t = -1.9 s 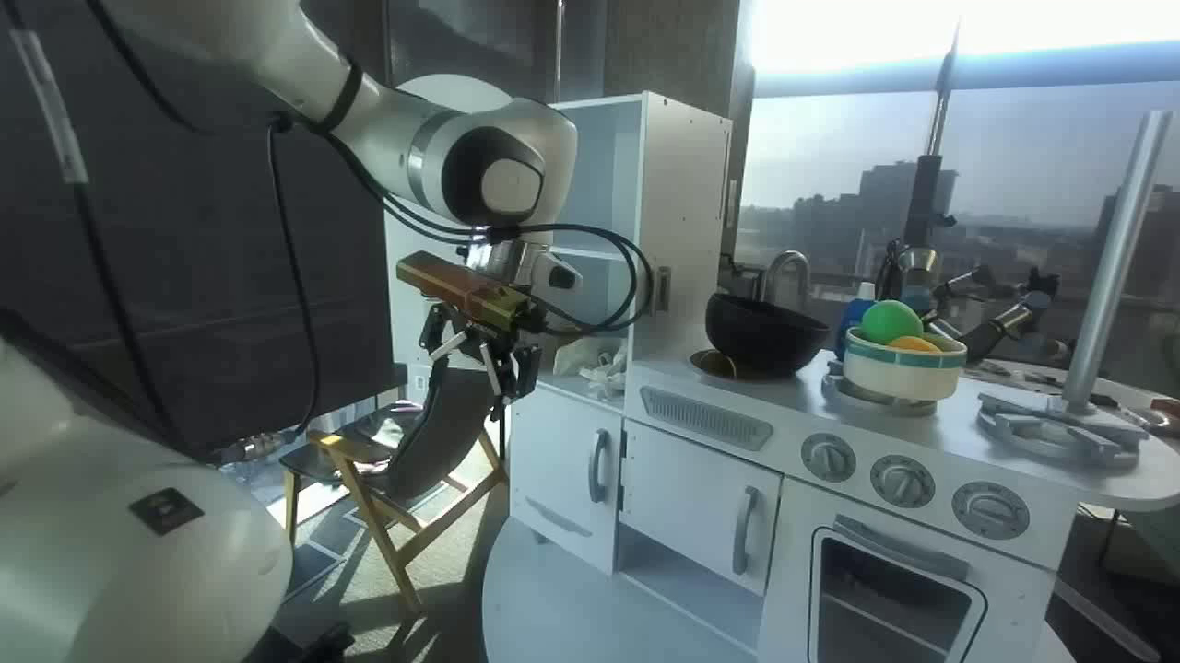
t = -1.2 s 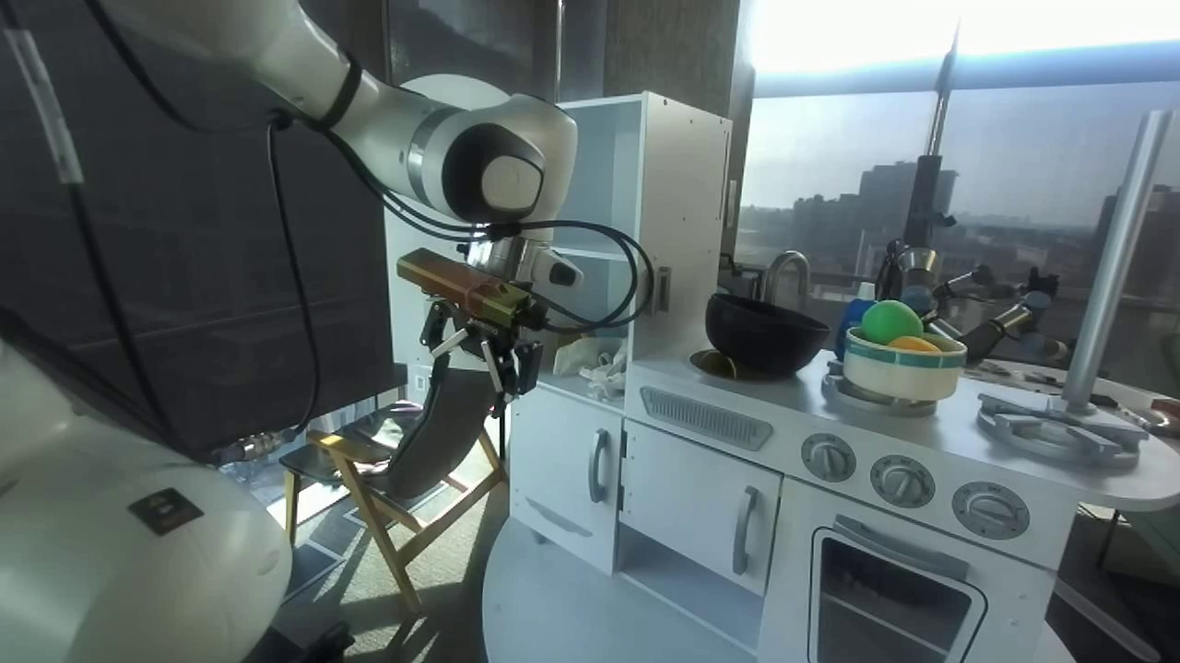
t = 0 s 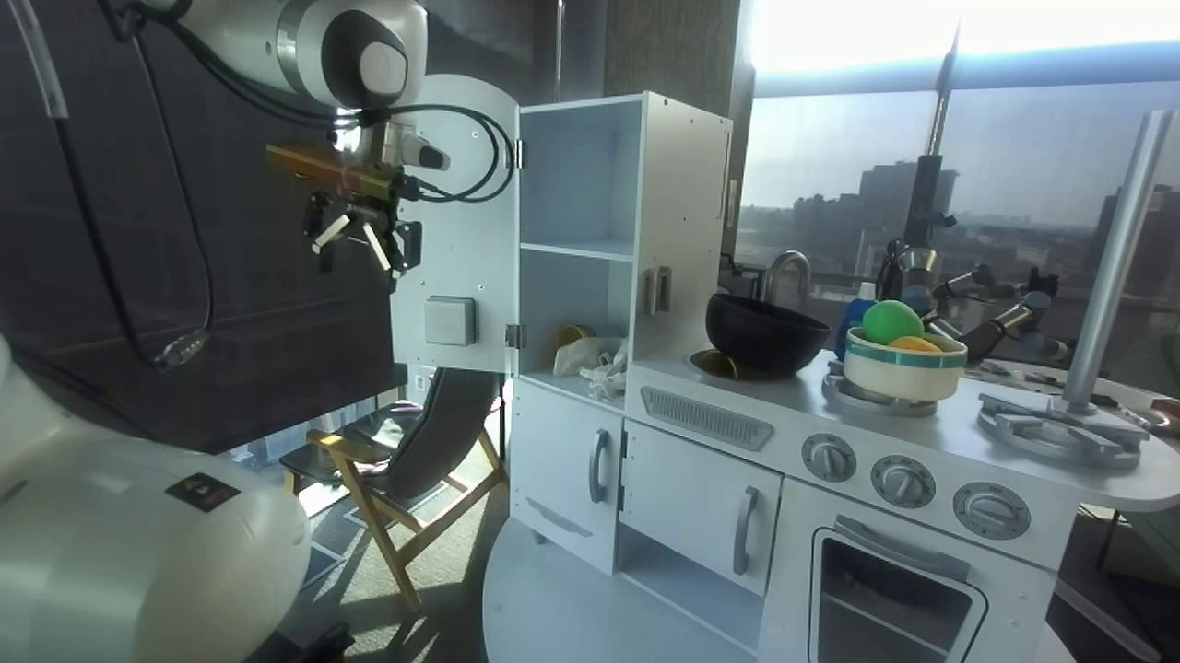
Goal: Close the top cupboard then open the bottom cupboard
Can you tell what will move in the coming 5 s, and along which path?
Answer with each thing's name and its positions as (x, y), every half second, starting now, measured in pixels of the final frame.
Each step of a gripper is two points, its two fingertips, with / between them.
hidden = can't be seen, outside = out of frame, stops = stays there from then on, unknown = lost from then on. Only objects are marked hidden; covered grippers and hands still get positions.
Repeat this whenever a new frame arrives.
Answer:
gripper: (390, 292)/(329, 274) (390, 202)/(340, 182) (402, 127)/(371, 101) (432, 77)/(414, 53) (452, 76)/(444, 51) (446, 90)/(439, 69) (448, 87)/(439, 75) (411, 114)/(402, 108) (397, 90)/(391, 95) (439, 81)/(432, 93) (470, 69)/(467, 91)

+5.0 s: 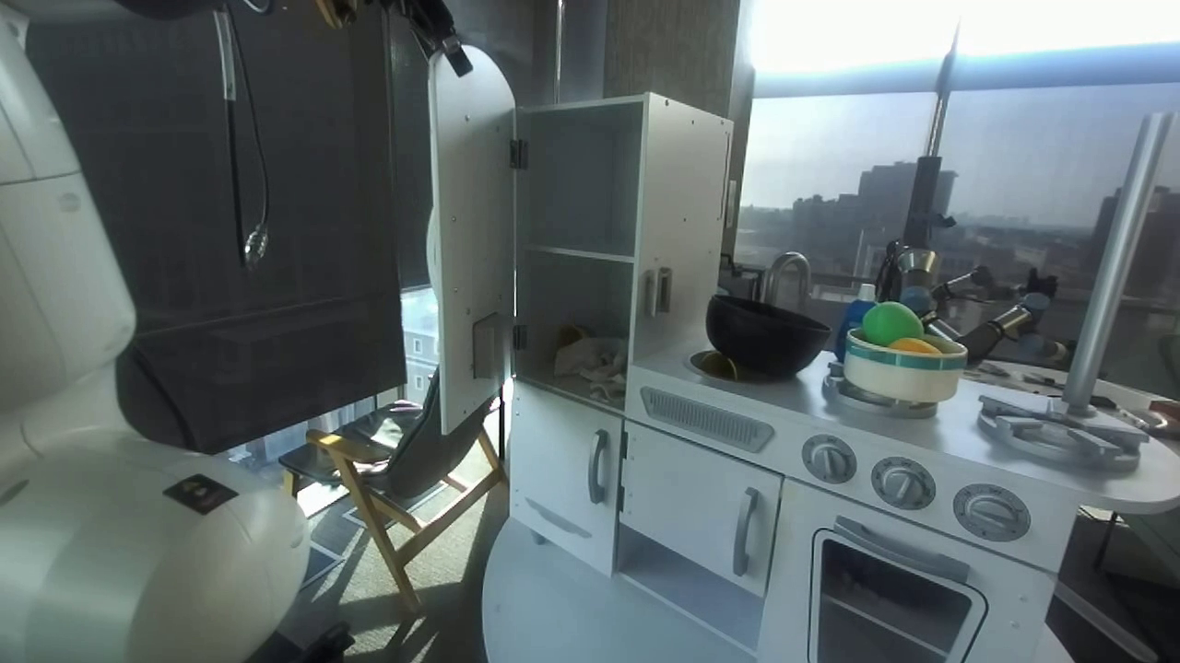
tall white arched cupboard door: (472, 236) (498, 239) (524, 243) (552, 241) (562, 241) (570, 239) stops
gripper: (470, 69)/(467, 91) (474, 63)/(472, 89) (491, 28)/(505, 74) (536, 91)/(533, 119) (584, 169)/(567, 179) (601, 217)/(576, 214) (604, 233)/(577, 227) (598, 253)/(570, 244) (564, 325)/(539, 309) (515, 412)/(486, 388) (541, 453)/(505, 431)

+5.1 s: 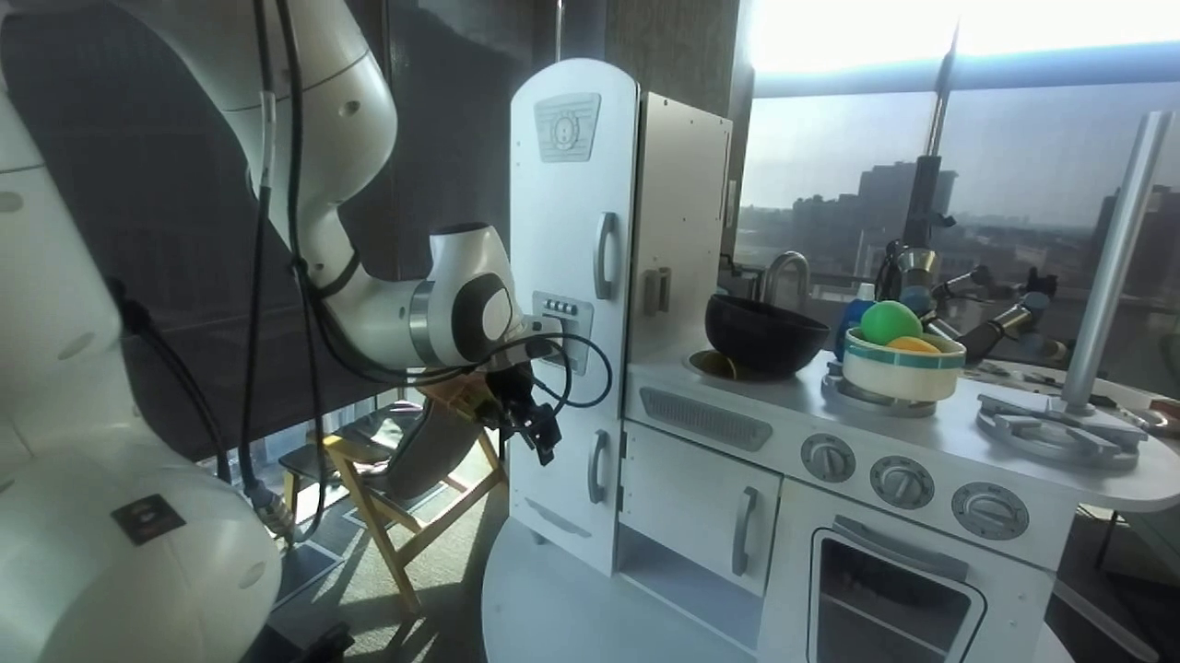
gripper: (545, 458)/(508, 437) (584, 456)/(542, 442) (603, 461)/(559, 450) (598, 465)/(569, 460) (599, 457)/(587, 456) (589, 460)/(568, 458) (579, 451)/(533, 445) (530, 448)/(484, 436) (595, 362)/(548, 359) (626, 357)/(582, 350) (627, 382)/(587, 372)

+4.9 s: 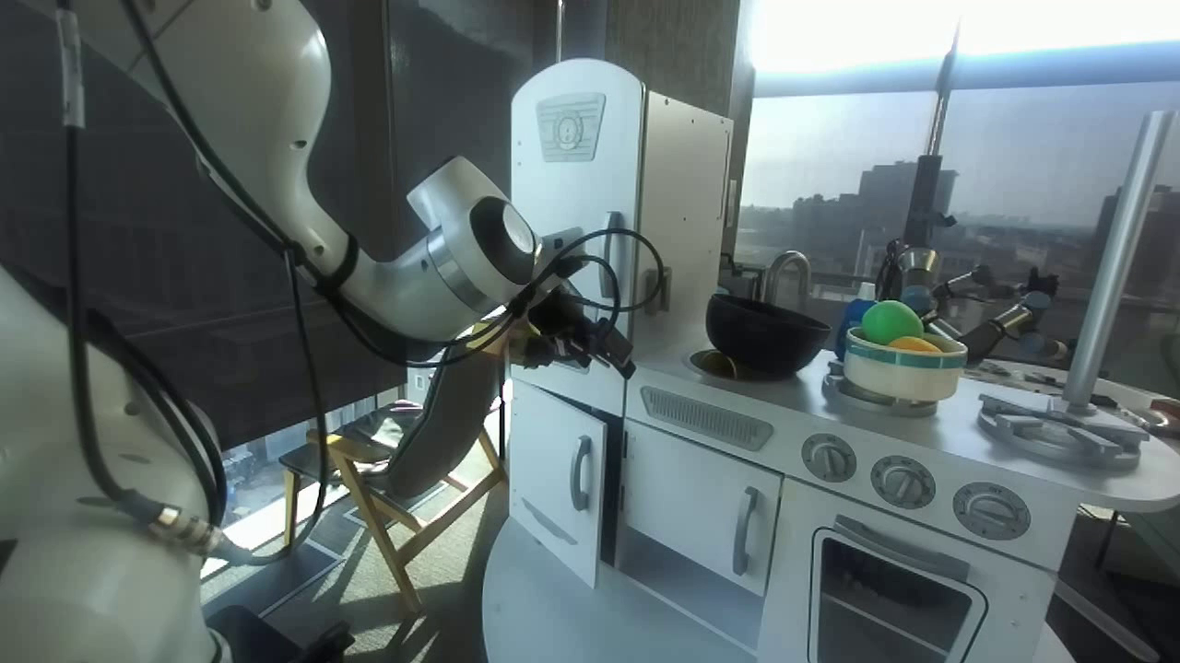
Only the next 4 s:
short white cupboard door: (557, 483) (557, 483) (553, 484) (550, 486) (538, 489) (526, 492) (502, 494) (474, 489) (456, 480)
gripper: (628, 371)/(587, 363) (624, 413)/(586, 401) (641, 420)/(603, 410) (638, 447)/(601, 434) (625, 448)/(591, 431) (598, 444)/(563, 429) (561, 458)/(524, 443) (519, 451)/(481, 436) (484, 452)/(444, 436)

